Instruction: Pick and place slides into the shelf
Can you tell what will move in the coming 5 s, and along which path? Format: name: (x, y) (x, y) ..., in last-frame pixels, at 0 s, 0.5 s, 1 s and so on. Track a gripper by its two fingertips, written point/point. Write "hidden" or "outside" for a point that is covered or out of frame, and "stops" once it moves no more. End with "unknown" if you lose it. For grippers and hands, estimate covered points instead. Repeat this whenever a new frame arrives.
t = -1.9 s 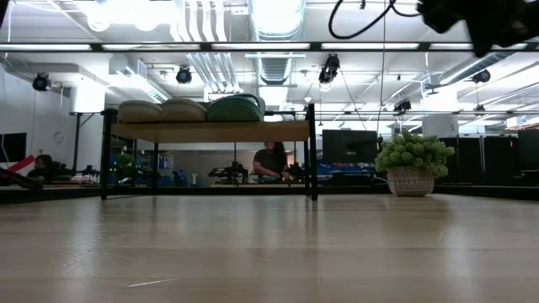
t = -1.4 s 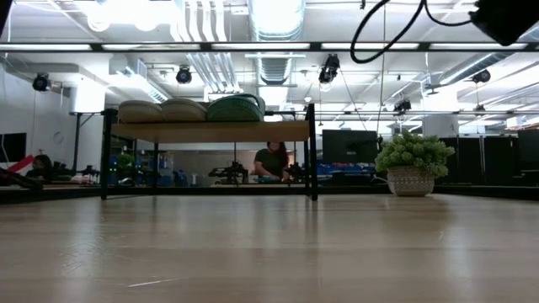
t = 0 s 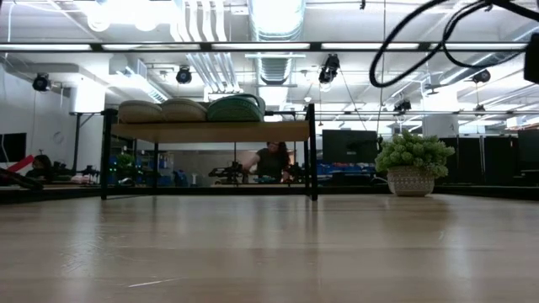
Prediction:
dark green slide sandal: hidden hidden hidden hidden hidden hidden hidden hidden (407, 101) (354, 48) (340, 32)
robot's right gripper: outside outside outside outside outside outside outside outside (377, 91)/(377, 91) (325, 27)/(325, 28) (309, 12)/(309, 12)

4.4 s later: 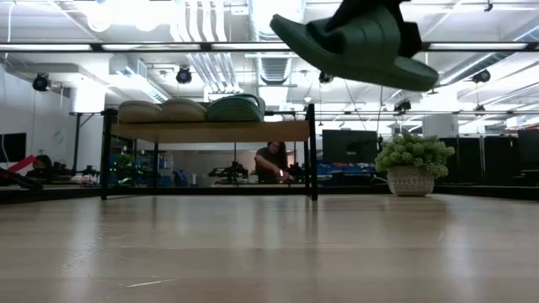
dark green slide sandal: (357, 51) (341, 34) (336, 24) (331, 15) (320, 11) (310, 6) (301, 3) (296, 3) hidden hidden (296, 5)
robot's right gripper: (329, 33)/(329, 33) (311, 18)/(311, 18) (314, 2)/(314, 2) outside (297, 4)/(297, 4) outside outside outside outside outside outside

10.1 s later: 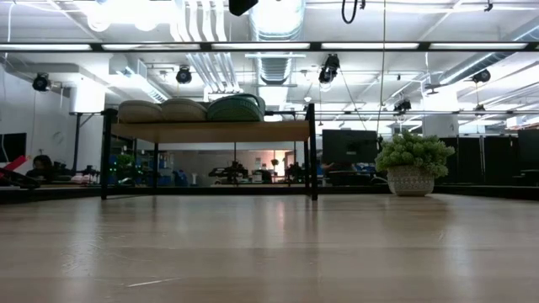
dark green slide sandal: hidden hidden hidden hidden hidden hidden hidden hidden hidden (247, 8) (232, 4)

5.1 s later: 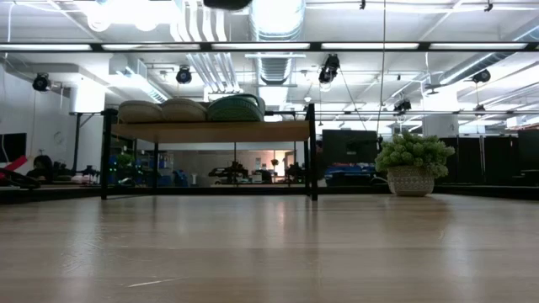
dark green slide sandal: (227, 3) (247, 7) (254, 13) (254, 8) hidden hidden hidden hidden hidden hidden hidden

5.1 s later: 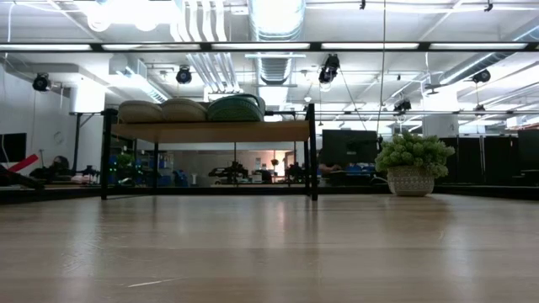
dark green slide sandal: hidden hidden (249, 3) (245, 8) (235, 4) (230, 2) hidden hidden hidden hidden hidden

